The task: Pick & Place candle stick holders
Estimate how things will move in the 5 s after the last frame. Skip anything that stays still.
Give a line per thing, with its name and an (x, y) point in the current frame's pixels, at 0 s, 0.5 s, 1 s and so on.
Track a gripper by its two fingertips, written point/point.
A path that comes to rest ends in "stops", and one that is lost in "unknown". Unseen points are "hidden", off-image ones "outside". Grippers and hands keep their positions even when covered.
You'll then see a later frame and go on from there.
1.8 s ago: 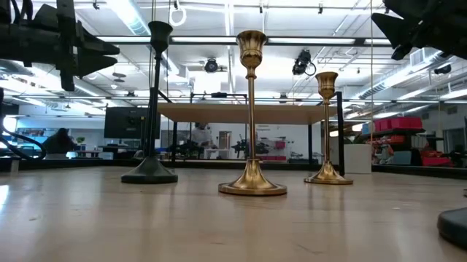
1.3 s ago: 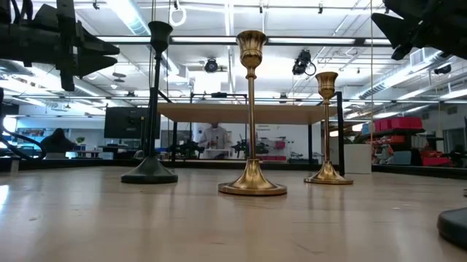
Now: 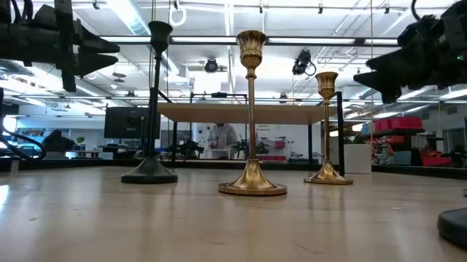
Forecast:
short gold candlestick holder: (328, 129) (328, 129) (328, 129) (328, 129) (328, 129) (327, 129) (327, 124) (321, 89) (302, 31) (284, 17) (268, 35)
robot's right gripper: (365, 67)/(355, 80) (361, 86)/(350, 97) (359, 92)/(346, 104) (345, 103)/(334, 114) (316, 116)/(308, 123) (310, 121)/(310, 121) (311, 120)/(311, 121) (308, 85)/(307, 86) (286, 5)/(285, 5) outside (260, 20)/(260, 20)

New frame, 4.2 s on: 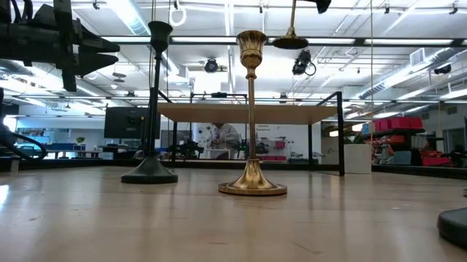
short gold candlestick holder: (293, 6) (277, 24) (261, 43) (253, 65) (248, 75) (247, 81) (246, 83) (244, 84) stops
robot's right gripper: outside (275, 3)/(275, 3) (252, 33)/(252, 33) (246, 57)/(246, 57) (240, 71)/(240, 71) (238, 77)/(238, 77) (237, 79)/(237, 79) (237, 85)/(237, 85) (236, 86)/(236, 86) (237, 89)/(239, 91) (235, 87)/(240, 93)

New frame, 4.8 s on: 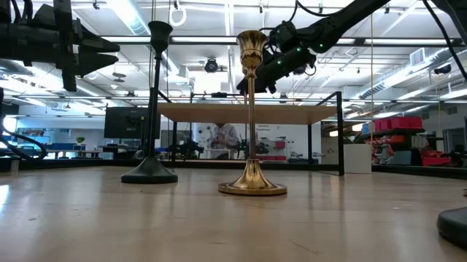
robot's right gripper: (235, 87)/(239, 92) (241, 80)/(247, 86) (270, 65)/(273, 72) (330, 18)/(321, 38) outside/(392, 15) outside outside outside outside outside outside

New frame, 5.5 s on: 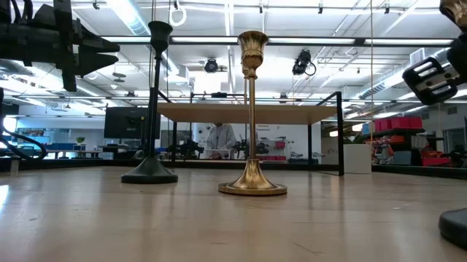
tall gold candlestick holder: (466, 91) (460, 67) (396, 41) (331, 14) (296, 22) (290, 52) (289, 68) (287, 76) (287, 82) (287, 82) (291, 80)
robot's right gripper: outside (449, 53)/(447, 54) outside outside (283, 16)/(283, 16) (281, 56)/(281, 56) (282, 73)/(282, 73) (279, 81)/(279, 81) (279, 88)/(279, 88) (278, 89)/(279, 89) (284, 87)/(284, 87)

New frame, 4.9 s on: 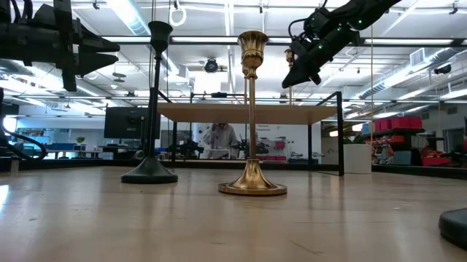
robot's left gripper: (119, 59)/(120, 49) (119, 59)/(120, 49) (119, 59)/(120, 49) (119, 59)/(120, 49) (119, 59)/(120, 49) (119, 59)/(120, 49) (119, 59)/(120, 49) (120, 58)/(120, 48) (121, 54)/(120, 43) (121, 50)/(120, 38) (121, 50)/(120, 38)
robot's right gripper: (282, 86)/(283, 87) (283, 87)/(284, 87) (280, 85)/(281, 85) (279, 88)/(279, 88) (279, 88)/(282, 90) (286, 76)/(290, 80) (310, 49)/(312, 55) outside outside outside outside

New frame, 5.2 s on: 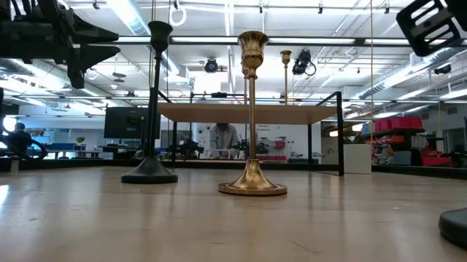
black candlestick holder: (454, 226) (454, 226) (454, 226) (454, 226) (466, 228) (451, 127) (377, 18) (325, 13) (309, 16) (301, 47) (295, 63)
robot's right gripper: outside outside outside outside outside outside outside outside outside (294, 34)/(294, 34) (288, 51)/(288, 51)

